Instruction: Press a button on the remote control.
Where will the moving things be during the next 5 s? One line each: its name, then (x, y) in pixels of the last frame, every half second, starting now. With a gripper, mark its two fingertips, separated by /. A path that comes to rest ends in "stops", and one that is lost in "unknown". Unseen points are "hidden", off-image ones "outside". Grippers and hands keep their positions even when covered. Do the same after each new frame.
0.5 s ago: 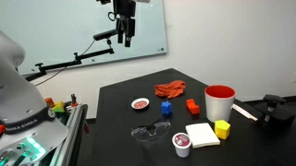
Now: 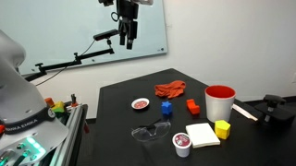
gripper: (129, 49)/(123, 46) (146, 55)/(140, 50) (154, 76)/(152, 67) (137, 99)/(147, 84) (133, 102)/(146, 85) (132, 132)/(147, 108) outside/(145, 143) outside/(157, 157) outside outside outside

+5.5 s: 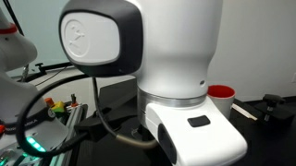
gripper: outside outside outside outside outside outside outside outside (190, 156)/(190, 155) (185, 122)/(185, 122) (168, 97)/(172, 89)

